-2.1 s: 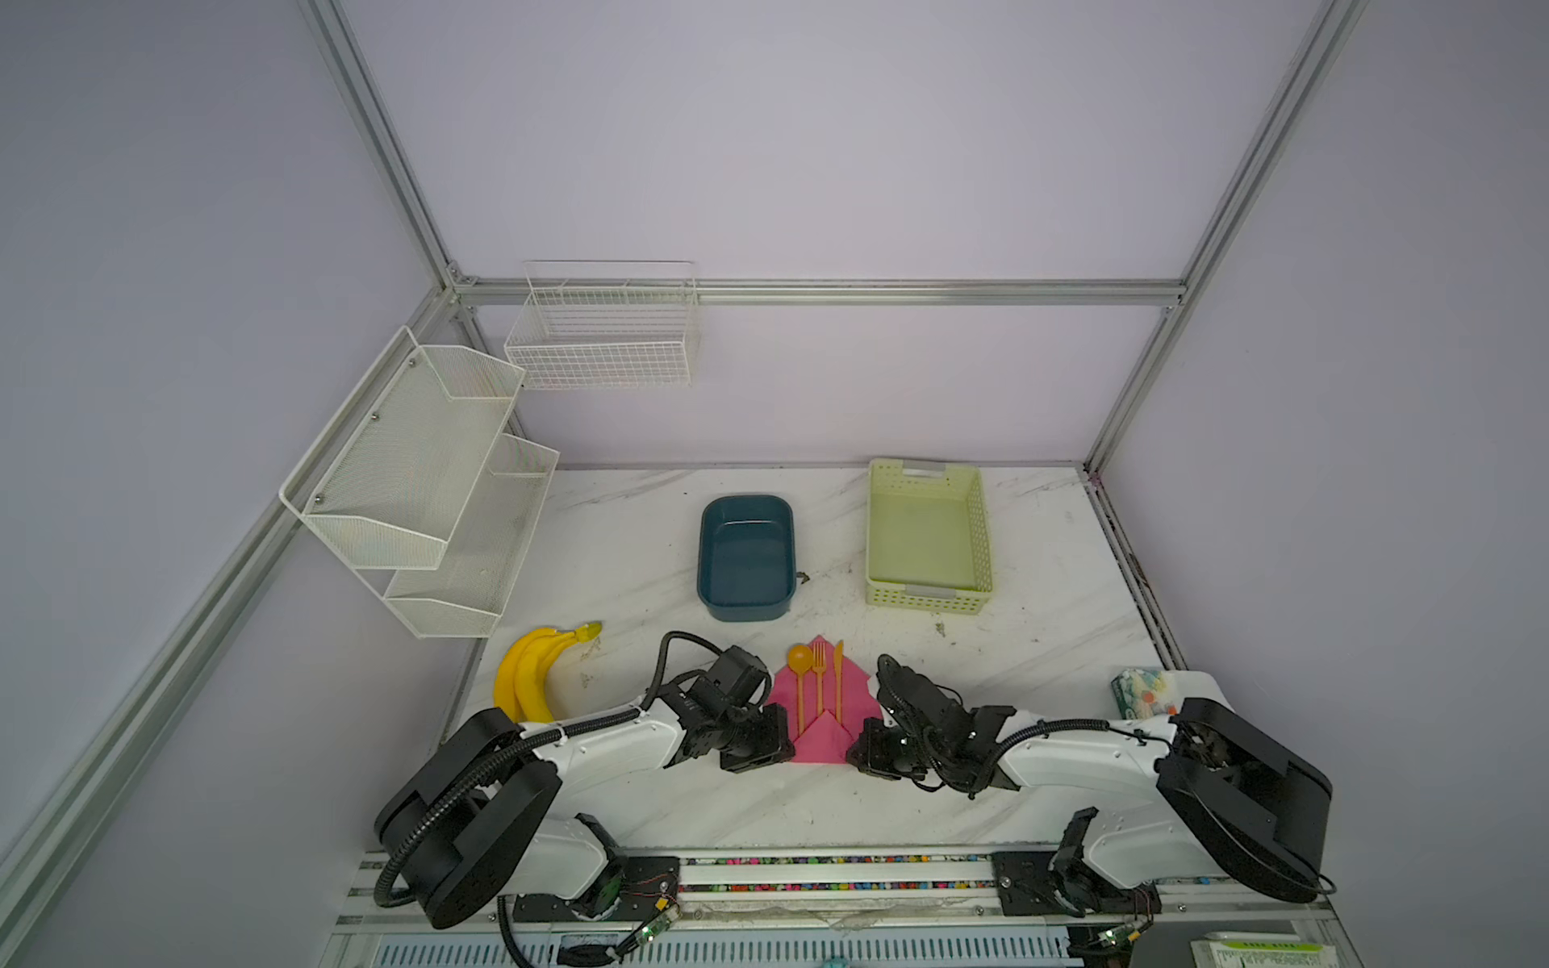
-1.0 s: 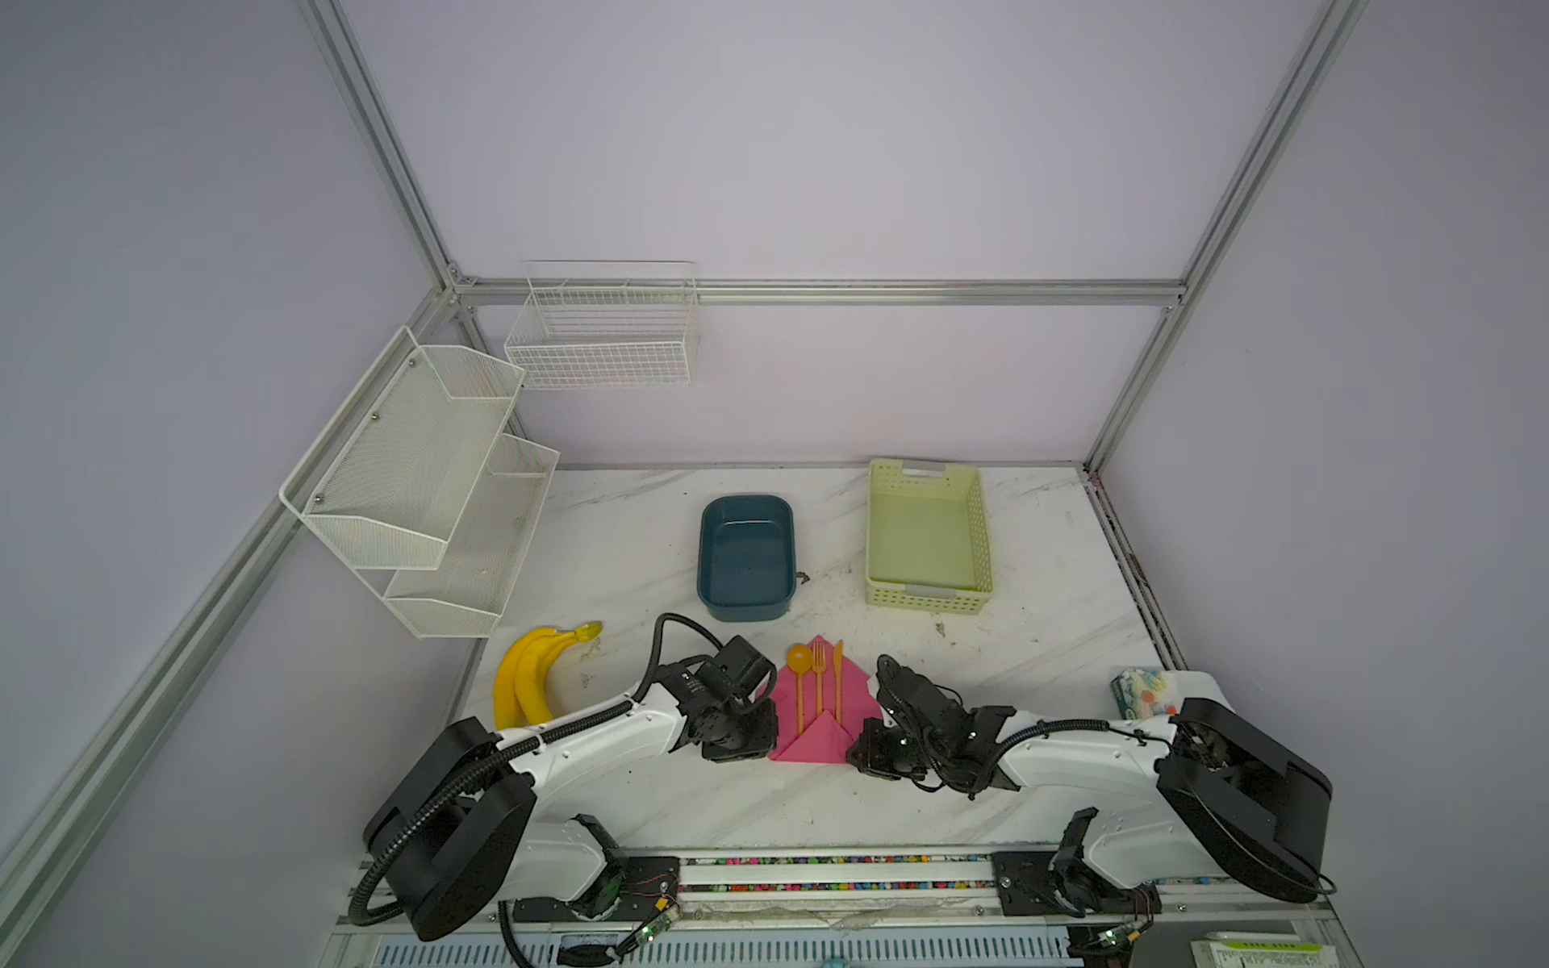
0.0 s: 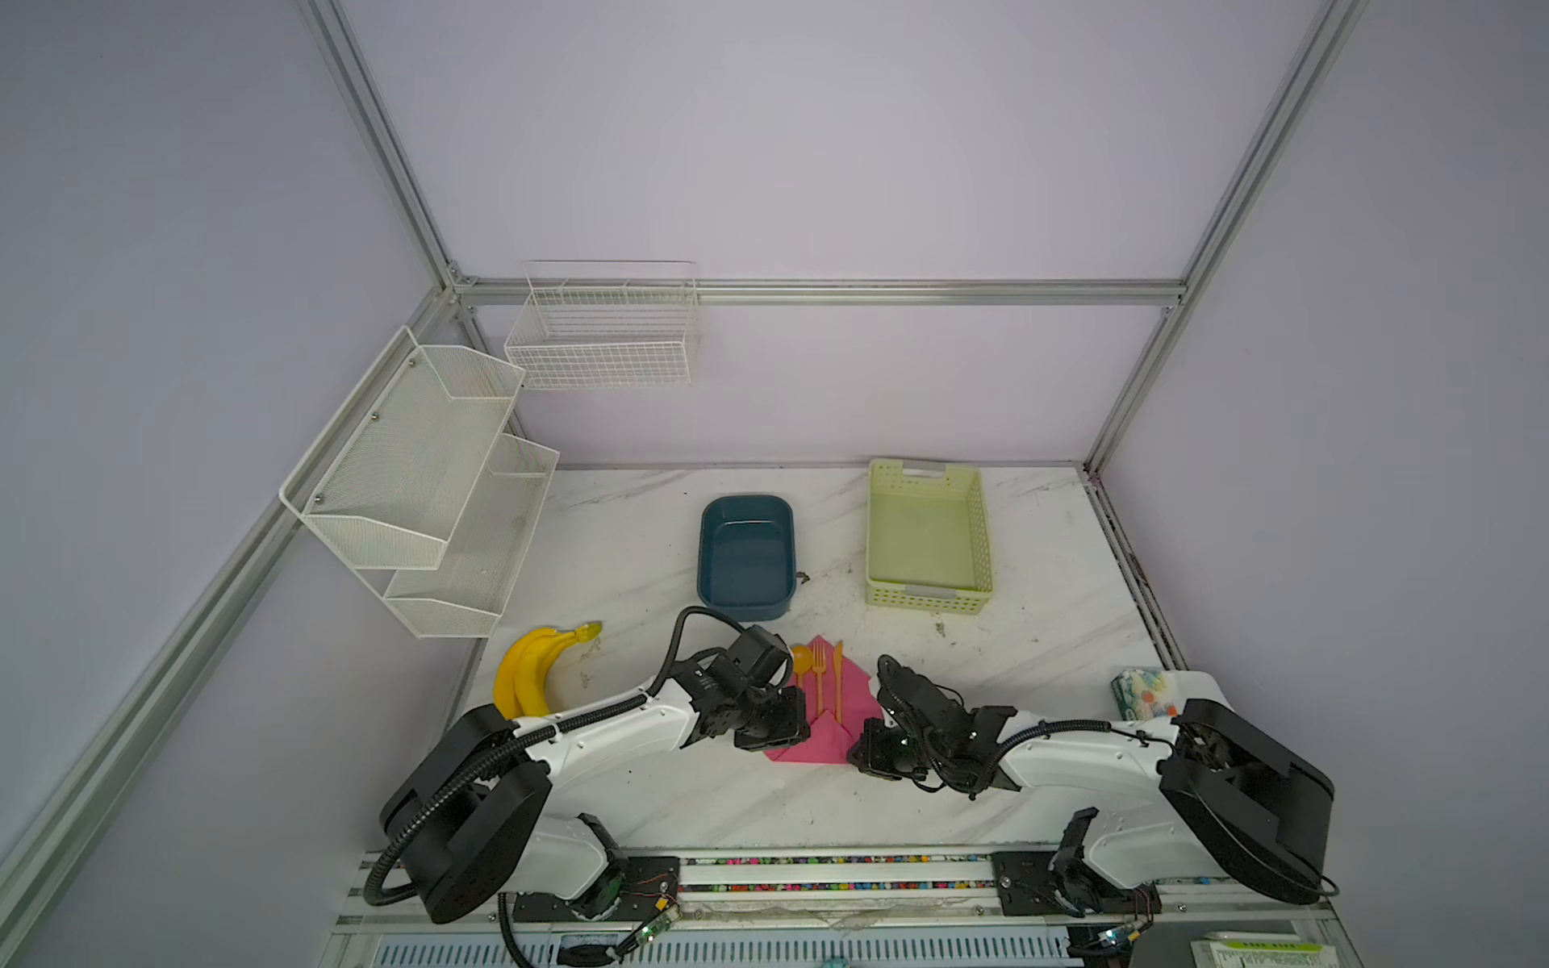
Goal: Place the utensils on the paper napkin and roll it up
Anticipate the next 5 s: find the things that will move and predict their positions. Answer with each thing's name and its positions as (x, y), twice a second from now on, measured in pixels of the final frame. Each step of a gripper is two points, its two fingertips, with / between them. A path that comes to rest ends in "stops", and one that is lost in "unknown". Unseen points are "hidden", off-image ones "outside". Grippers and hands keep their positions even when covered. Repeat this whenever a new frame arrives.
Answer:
robot's right gripper: (850, 755)/(854, 756) (850, 755)/(854, 756) (850, 755)/(854, 756) (852, 755)/(856, 756) (868, 758)/(872, 760) (871, 759)/(876, 760) (870, 758)/(876, 760) (870, 731)/(887, 737) (893, 713)/(918, 723) (856, 728)/(861, 729) (845, 749)/(848, 749)

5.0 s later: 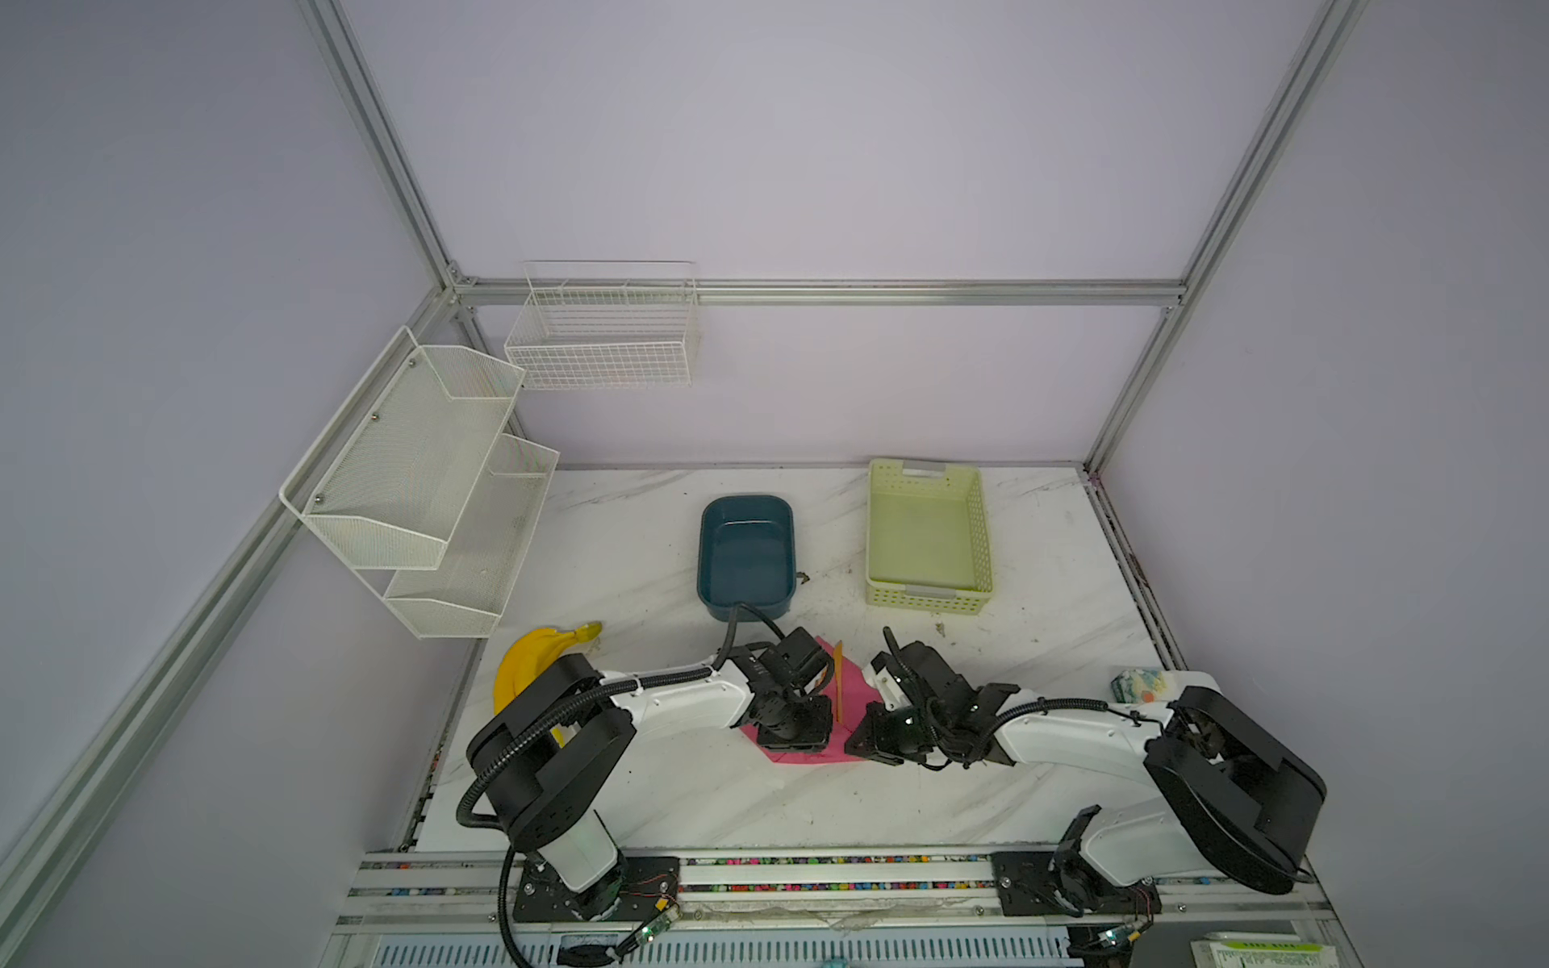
robot's right gripper: (845, 749)/(848, 749) (847, 752)/(849, 752) (846, 746)/(848, 746) (848, 745)/(850, 745) (847, 737)/(849, 738) (848, 739)/(850, 739) (865, 698)/(879, 703) (898, 700)/(926, 709) (876, 709)/(899, 717) (862, 701)/(881, 710) (881, 699)/(896, 704)

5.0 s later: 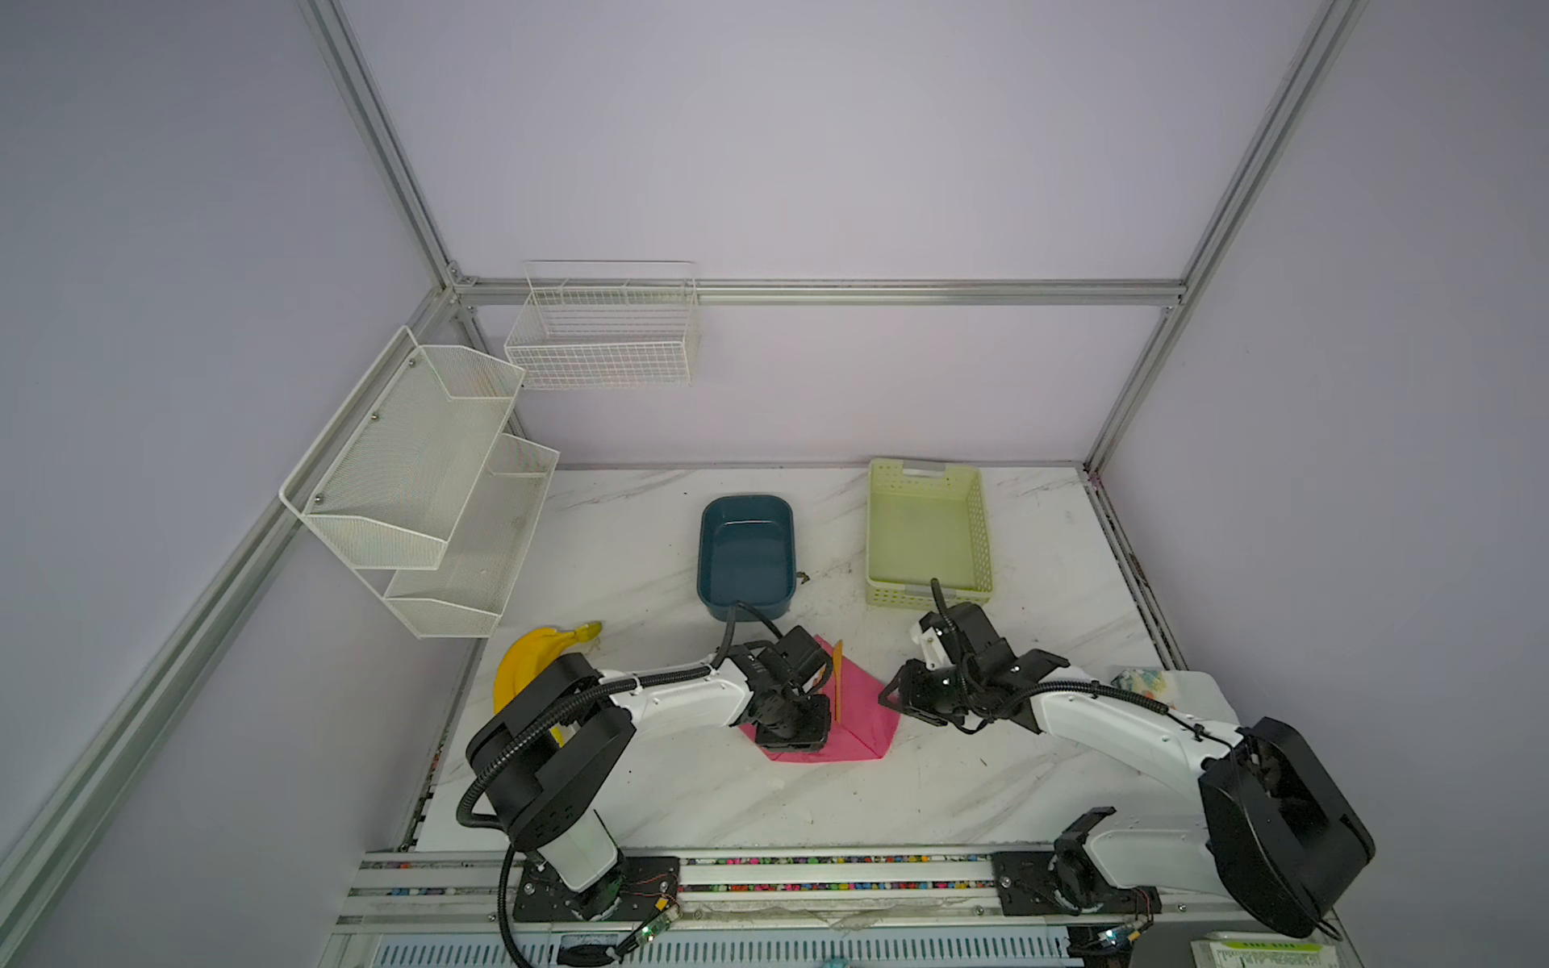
robot's left gripper: (817, 744)/(823, 744) (817, 743)/(823, 743) (817, 743)/(822, 743) (820, 743)/(827, 743) (841, 755)/(847, 756) (848, 753)/(852, 753) (847, 756)/(851, 756) (833, 748)/(840, 748) (813, 739)/(817, 739) stops
robot's right gripper: (880, 699)/(896, 705) (887, 698)/(888, 699) (865, 691)/(866, 692) (870, 692)/(871, 692) (871, 694)/(872, 694) (871, 694)/(872, 694) (857, 685)/(858, 686) (854, 685)/(855, 686) (854, 686)/(855, 687) (847, 691)/(848, 691) (814, 701)/(815, 702)

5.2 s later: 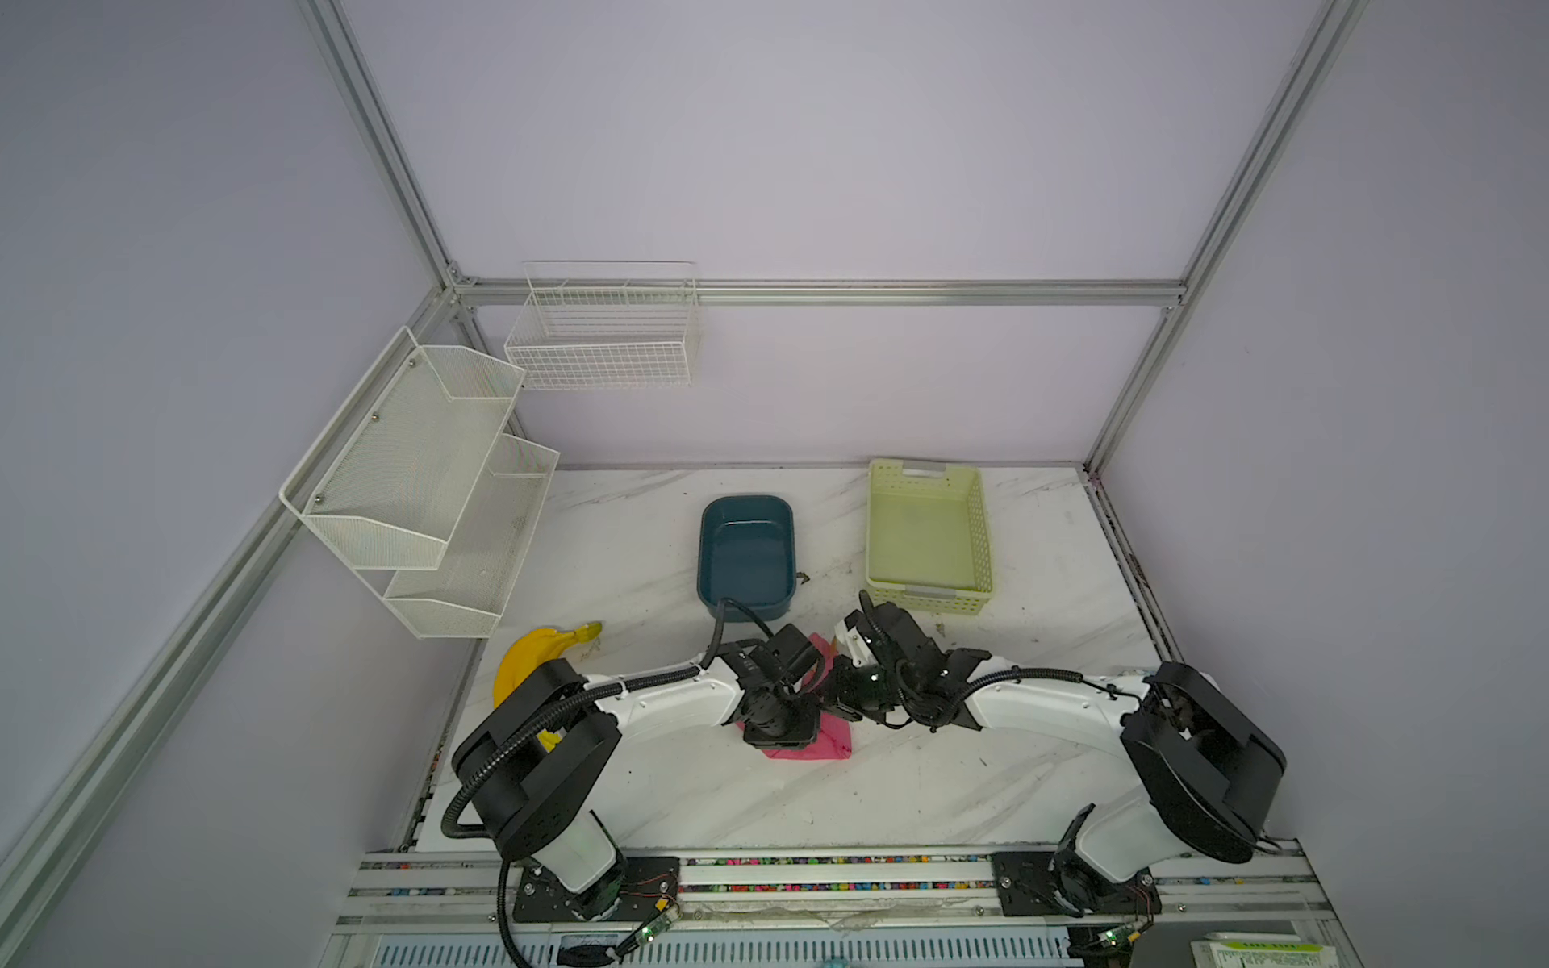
robot's left gripper: (805, 741)/(809, 741) (793, 737)/(799, 737) (782, 751)/(788, 750) (778, 758)/(783, 758) (778, 758)/(783, 758) (778, 758)/(783, 758) (767, 736)/(772, 735) (753, 722)/(759, 721) (756, 720)/(764, 718) (755, 713)/(765, 710) (762, 710)/(772, 706)
robot's right gripper: (807, 701)/(808, 702) (800, 701)/(801, 701) (792, 695)/(793, 696) (780, 704)/(781, 705) stops

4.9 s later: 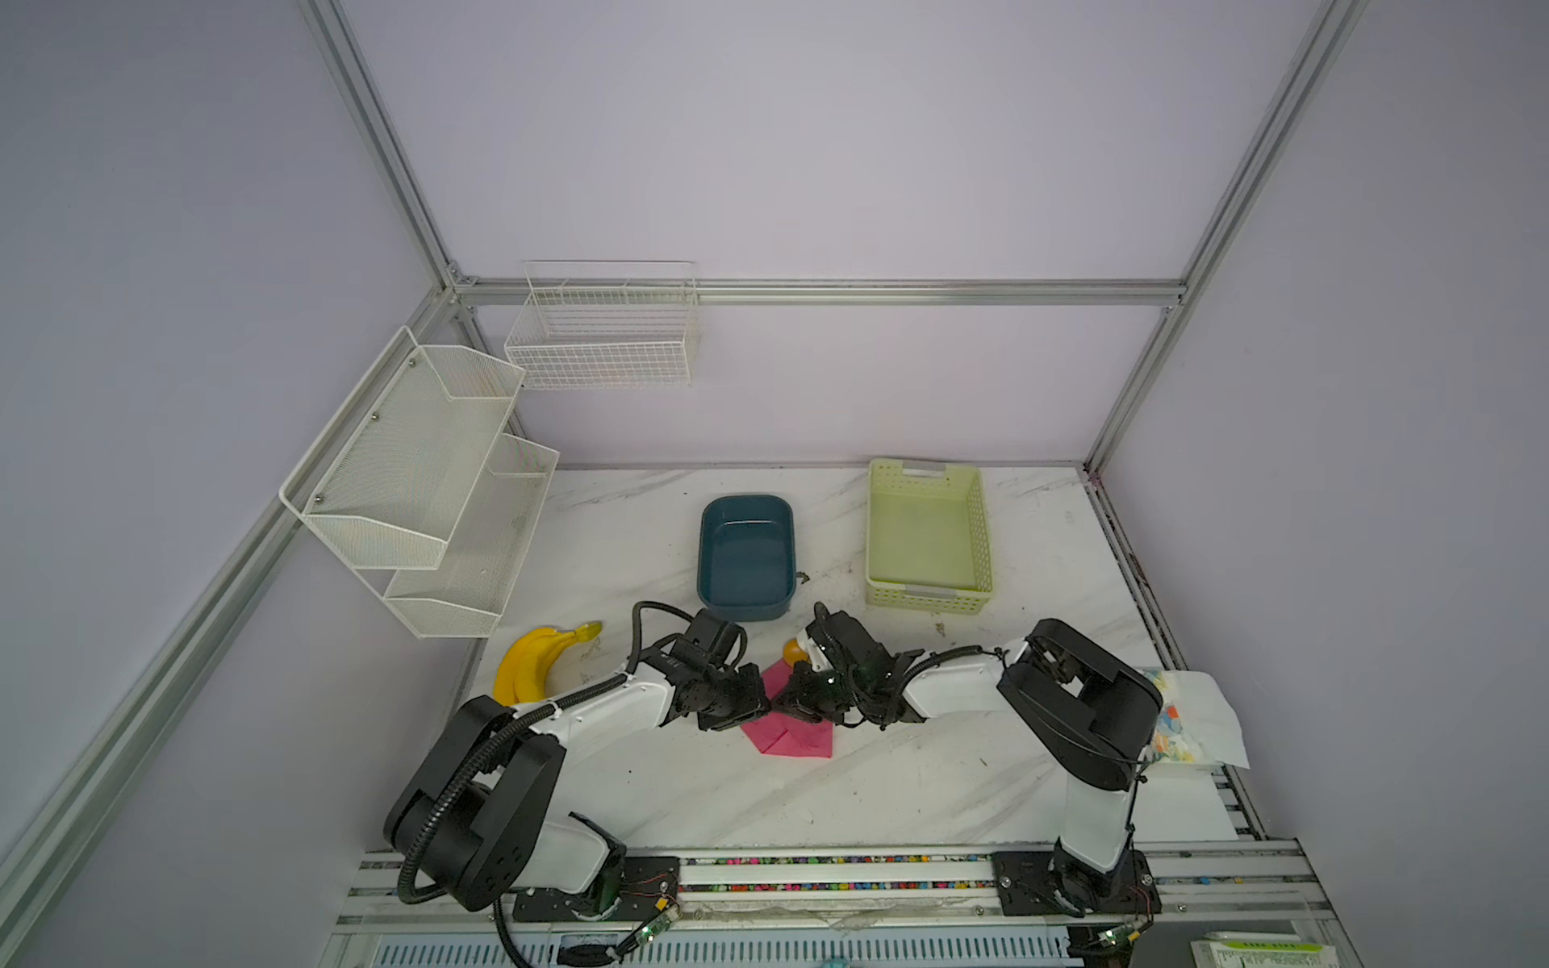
robot's left gripper: (760, 711)/(770, 707) (761, 713)/(771, 710) (761, 713)/(770, 710) (760, 701)/(781, 692) (775, 702)/(801, 690) (786, 693)/(814, 681) (804, 702)/(829, 692) (798, 697)/(811, 693) (797, 695)/(798, 695) (789, 689)/(790, 689) (782, 705)/(784, 705)
robot's right gripper: (771, 707)/(772, 707) (769, 696)/(770, 696) (826, 661)/(828, 662) (837, 713)/(838, 714) stops

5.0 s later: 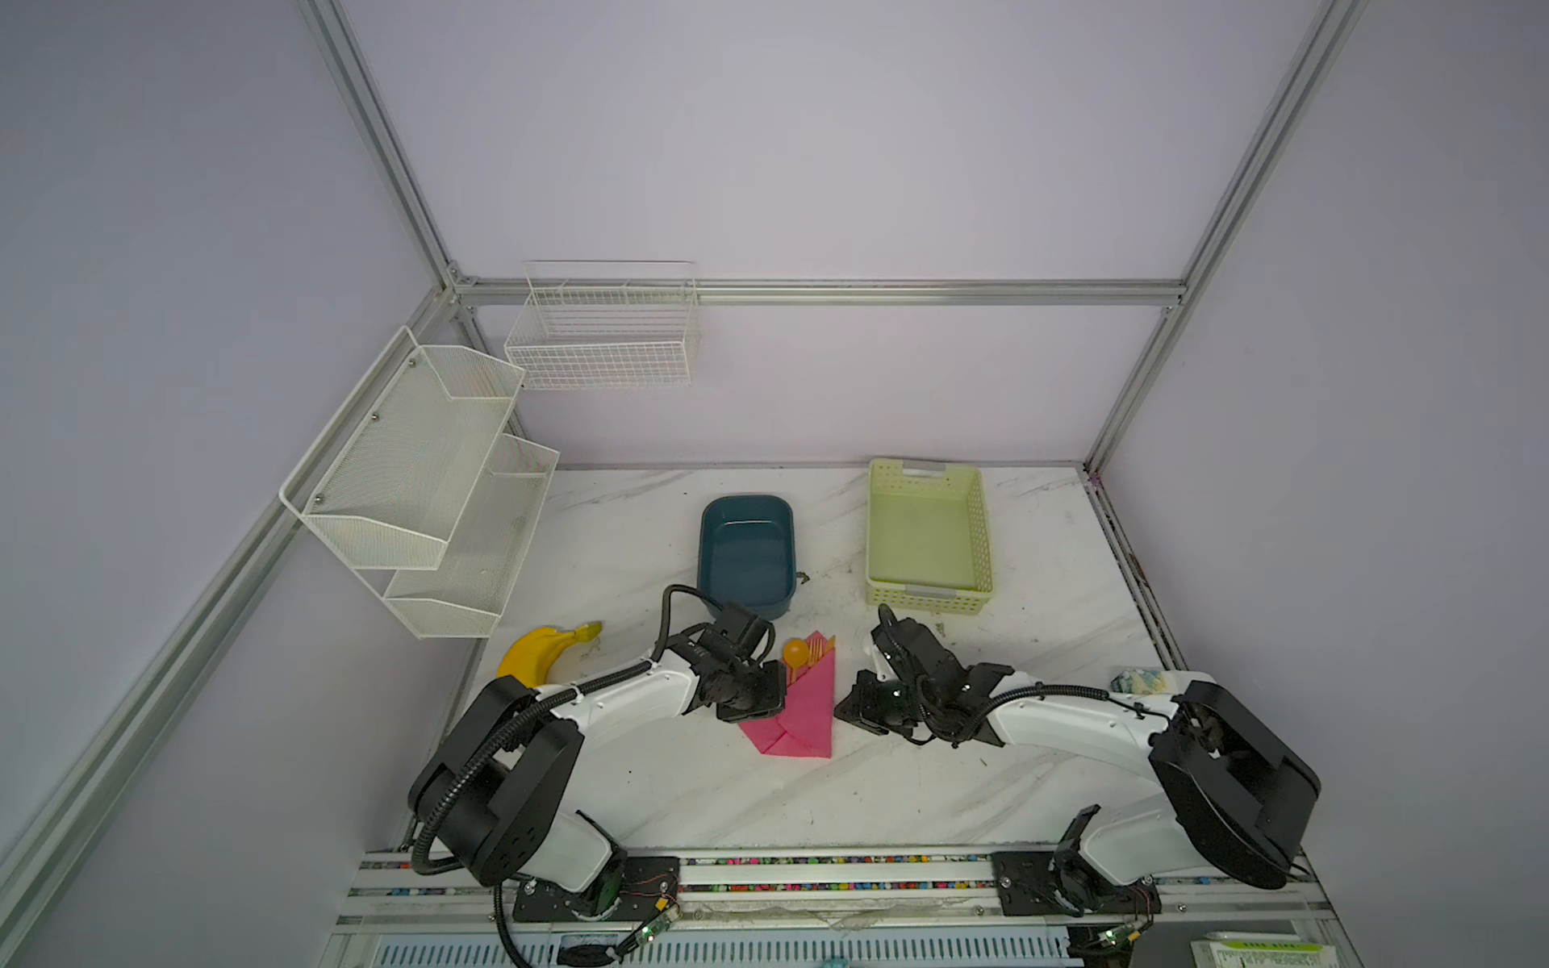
robot's right gripper: (836, 713)/(837, 713) (804, 736)/(805, 736) (804, 735)/(805, 735) (802, 737)/(803, 737) (798, 741)/(799, 742) (798, 750)/(799, 750) (817, 761)/(818, 761) (803, 739)/(804, 739) (781, 721)/(782, 721) stops

